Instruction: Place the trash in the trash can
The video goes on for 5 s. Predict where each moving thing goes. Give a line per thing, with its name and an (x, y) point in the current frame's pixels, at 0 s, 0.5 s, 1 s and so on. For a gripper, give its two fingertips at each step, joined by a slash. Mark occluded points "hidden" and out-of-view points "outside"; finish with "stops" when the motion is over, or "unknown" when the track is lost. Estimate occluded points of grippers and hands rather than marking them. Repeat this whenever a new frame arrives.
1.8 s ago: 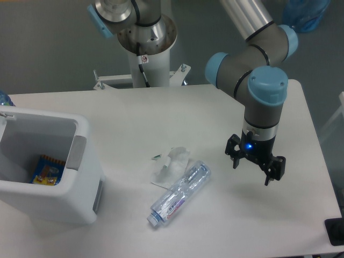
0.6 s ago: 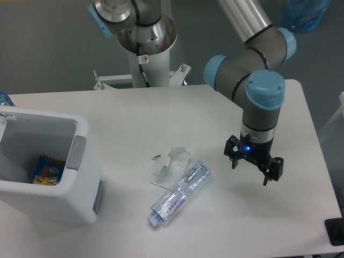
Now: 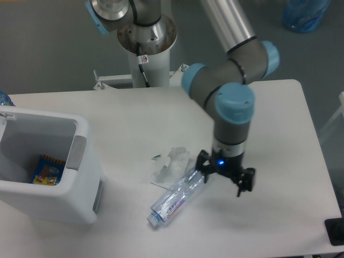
clear plastic bottle: (181, 193) (181, 193) (181, 193) (181, 193) (181, 193) (181, 194) (176, 198) (160, 210) (118, 179) (41, 146) (12, 139)
gripper: (240, 193)/(209, 181) (198, 209)/(170, 195) (176, 212)/(151, 196) (180, 218)/(156, 202) (179, 219)/(157, 204) (171, 215)/(166, 211) (173, 222)/(168, 219) (158, 237)/(150, 233) (114, 205)/(104, 197) (23, 160)/(13, 149) outside

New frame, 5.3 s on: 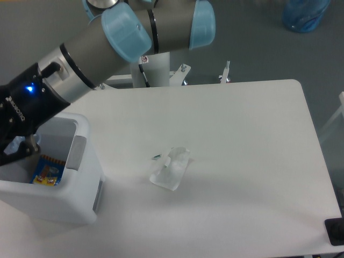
clear plastic bottle: (9, 143) (12, 154) (25, 155) (28, 156) stops
gripper: outside outside (10, 185)/outside (77, 195)/(53, 165) (158, 204)/(124, 173) (189, 207)/(159, 185) (193, 192)/(167, 174) (190, 183)/(166, 165) (173, 177)/(152, 157) (169, 174)/(153, 159) (161, 167)/(161, 167)

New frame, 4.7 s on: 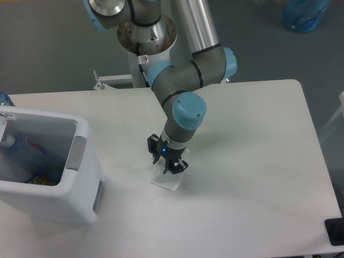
white plastic wrapper: (170, 168) (174, 171) (177, 175) (166, 183) (144, 193) (104, 195) (68, 180) (33, 165) (41, 170) (50, 175) (50, 175)
gripper: (165, 171)/(157, 164) (162, 168)/(161, 167) (163, 169)/(163, 169) (163, 180)/(163, 180) (143, 198)/(143, 198) (84, 182)/(84, 182) (36, 157)/(36, 157) outside (22, 160)/outside (125, 190)/(87, 166) (218, 204)/(183, 185)

